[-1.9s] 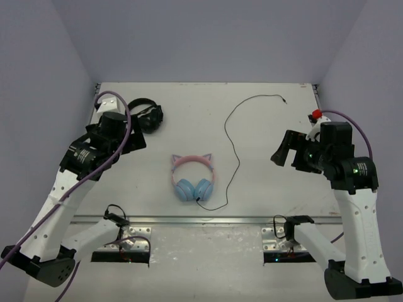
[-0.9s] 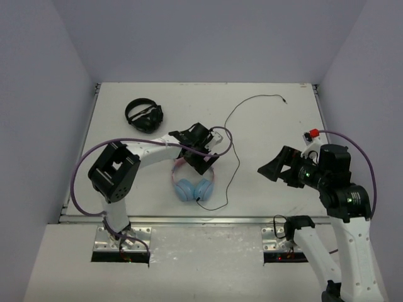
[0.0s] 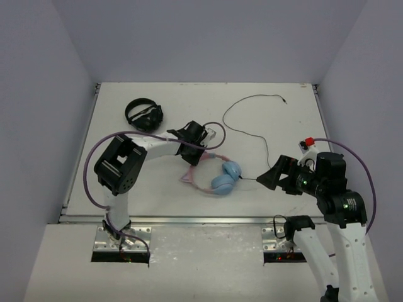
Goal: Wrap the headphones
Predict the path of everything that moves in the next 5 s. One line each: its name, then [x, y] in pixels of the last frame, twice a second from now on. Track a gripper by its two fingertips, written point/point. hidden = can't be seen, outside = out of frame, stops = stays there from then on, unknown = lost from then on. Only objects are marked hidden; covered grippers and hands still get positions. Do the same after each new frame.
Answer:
pink and blue cat-ear headphones: [212, 174] [202, 158] [198, 141] [201, 131] [197, 119] [192, 116] [192, 119] [185, 123] [179, 132] [191, 151] [205, 175]
thin black audio cable: [251, 132] [248, 122] [250, 115] [253, 111] [252, 108] [251, 111] [251, 112] [254, 107] [254, 105] [250, 124] [239, 146]
robot's left gripper: [196, 164]/[197, 165] [175, 156]/[176, 156] [166, 140]/[167, 140] [170, 135]/[171, 135] [166, 124]/[167, 124] [159, 124]/[160, 124] [161, 128]/[162, 128] [154, 123]/[155, 123] [141, 134]/[142, 134] [164, 143]/[165, 143] [185, 160]/[186, 161]
robot's right gripper: [258, 178]/[276, 182] [249, 164]/[263, 157] [239, 145]/[252, 135] [228, 139]/[238, 133] [227, 131]/[235, 126] [235, 139]/[250, 128] [233, 130]/[246, 121] [238, 122]/[238, 122] [264, 113]/[264, 113] [259, 124]/[259, 124] [243, 134]/[243, 134]

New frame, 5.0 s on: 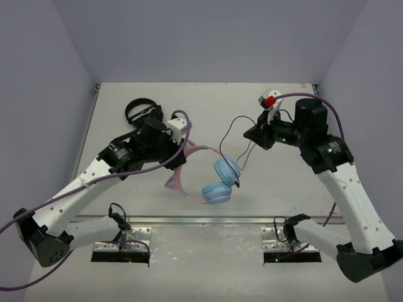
pink and blue cat-ear headphones: [205, 176] [208, 174] [211, 163] [212, 149] [199, 144] [194, 147] [198, 145] [194, 155] [200, 164] [206, 169] [210, 157]
thin black audio cable: [239, 146] [233, 154] [235, 157] [238, 157] [236, 161] [235, 164] [237, 161] [237, 145] [234, 142] [228, 153] [232, 154]
robot's left gripper: [185, 160]/[186, 160] [189, 161]/[190, 161] [191, 147]/[192, 148] [190, 134]/[191, 135] [170, 133]/[171, 134] [165, 132]/[166, 133] [172, 135]/[173, 135] [167, 146]/[168, 146] [177, 150]/[178, 151] [186, 155]/[187, 156] [188, 144]/[189, 145]
robot's right gripper: [245, 133]/[245, 133] [231, 147]/[231, 147] [231, 151]/[231, 151] [225, 157]/[226, 156] [236, 140]/[250, 133] [234, 148]/[233, 136] [225, 134]/[225, 129] [238, 109]/[238, 109] [235, 105]/[235, 105] [219, 117]/[219, 117] [253, 116]/[269, 114]

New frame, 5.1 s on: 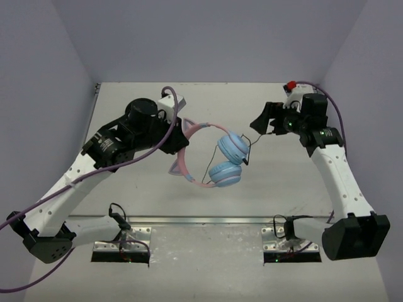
pink and blue cat-ear headphones: [211, 154] [212, 134] [206, 123] [206, 123] [205, 131] [203, 163] [204, 173] [202, 170] [198, 164] [202, 145] [199, 121]
thin black audio cable: [233, 154] [243, 152] [237, 150] [237, 148] [241, 140] [245, 141] [232, 160] [231, 163] [230, 164] [223, 143] [212, 124]
robot's left gripper: [187, 141]/[188, 142] [185, 128]/[186, 128] [175, 127]/[176, 127] [176, 128]/[177, 127] [177, 128]/[177, 128] [177, 156]/[178, 157] [187, 156]/[188, 156] [184, 151]/[185, 151] [177, 145]/[178, 146] [180, 131]/[181, 132] [169, 106]/[170, 107]
robot's right gripper: [251, 124]/[269, 123] [205, 145]/[214, 136] [248, 121]/[267, 117] [222, 147]/[229, 135] [222, 116]/[222, 116] [238, 97]/[238, 97] [206, 129]/[206, 129] [212, 133]/[212, 133] [205, 138]/[205, 138] [191, 134]/[195, 129] [176, 135]/[182, 127]

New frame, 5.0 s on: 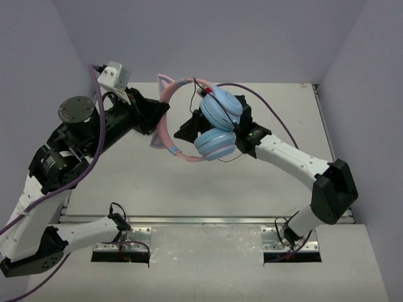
pink and blue cat-ear headphones: [198, 119] [174, 72] [169, 63] [160, 59] [165, 80] [180, 116] [193, 146] [198, 162] [197, 170] [192, 151] [191, 121]
thin black audio cable: [212, 122] [180, 99] [176, 108] [173, 106] [179, 120] [194, 129] [204, 147] [209, 158] [213, 166] [202, 146] [196, 124]
robot's left gripper: [166, 103]/[167, 103] [140, 80]/[141, 80] [133, 73]/[134, 72] [124, 69]/[125, 69] [129, 81]/[130, 81] [145, 110]/[147, 110] [172, 134]/[173, 135] [178, 151]/[178, 152] [178, 153]/[179, 153] [167, 133]/[168, 133] [161, 108]/[162, 109]
robot's right gripper: [175, 134]/[180, 128] [171, 162]/[171, 160] [180, 179]/[180, 179] [191, 190]/[191, 190] [200, 180]/[200, 180] [205, 138]/[205, 138] [196, 126]/[196, 126] [208, 109]/[208, 109] [224, 126]/[224, 126] [220, 130]/[222, 128] [197, 137]/[198, 136]

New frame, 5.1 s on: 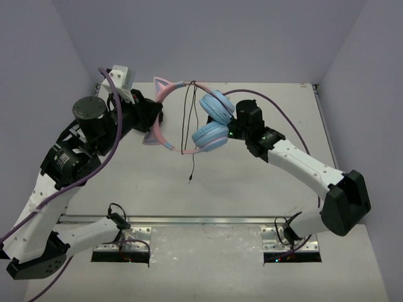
pink and blue cat-ear headphones: [191, 116] [195, 99] [192, 88] [188, 86] [189, 93] [190, 99] [184, 87] [178, 74] [179, 80] [183, 105] [205, 155]
thin black audio cable: [196, 121] [194, 100] [191, 93] [191, 92] [196, 94] [203, 97] [194, 90] [185, 83] [185, 91] [190, 107] [207, 154]
robot's left gripper: [159, 103]/[160, 104] [158, 88]/[160, 88] [151, 80]/[152, 80] [154, 81]/[155, 81] [155, 90]/[156, 90] [157, 93]/[159, 93] [153, 91]/[154, 91] [139, 73]/[141, 72] [145, 81]/[146, 80] [155, 99]/[156, 99] [191, 142]/[192, 143]
robot's right gripper: [195, 136]/[195, 135] [183, 134]/[184, 133] [177, 146]/[178, 146] [191, 155]/[191, 155] [215, 146]/[215, 146] [236, 138]/[236, 138] [233, 136]/[233, 136] [213, 148]/[213, 148] [196, 153]/[196, 153] [191, 136]/[191, 136] [202, 144]/[202, 144]

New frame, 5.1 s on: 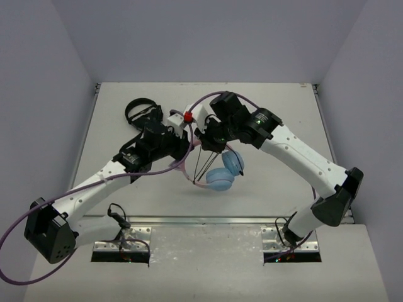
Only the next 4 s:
pink and blue cat-ear headphones: [208, 163] [206, 170] [206, 171] [209, 166] [211, 173] [214, 179] stops
thin black audio cable: [210, 161] [209, 168] [211, 169] [214, 165] [216, 172] [217, 177] stops
robot's left gripper: [193, 146]/[193, 147] [192, 159]/[192, 159] [192, 151]/[192, 151] [200, 141]/[200, 142] [205, 149]/[205, 150] [215, 152]/[216, 153] [214, 161]/[214, 162] [218, 166]/[218, 166] [220, 152]/[221, 167]
robot's right gripper: [204, 147]/[204, 147] [218, 151]/[218, 151] [228, 153]/[230, 150] [246, 155]/[256, 150] [257, 135]/[277, 137] [256, 140]/[275, 145] [251, 149]/[266, 154] [249, 160]/[265, 164] [248, 162]/[264, 165]

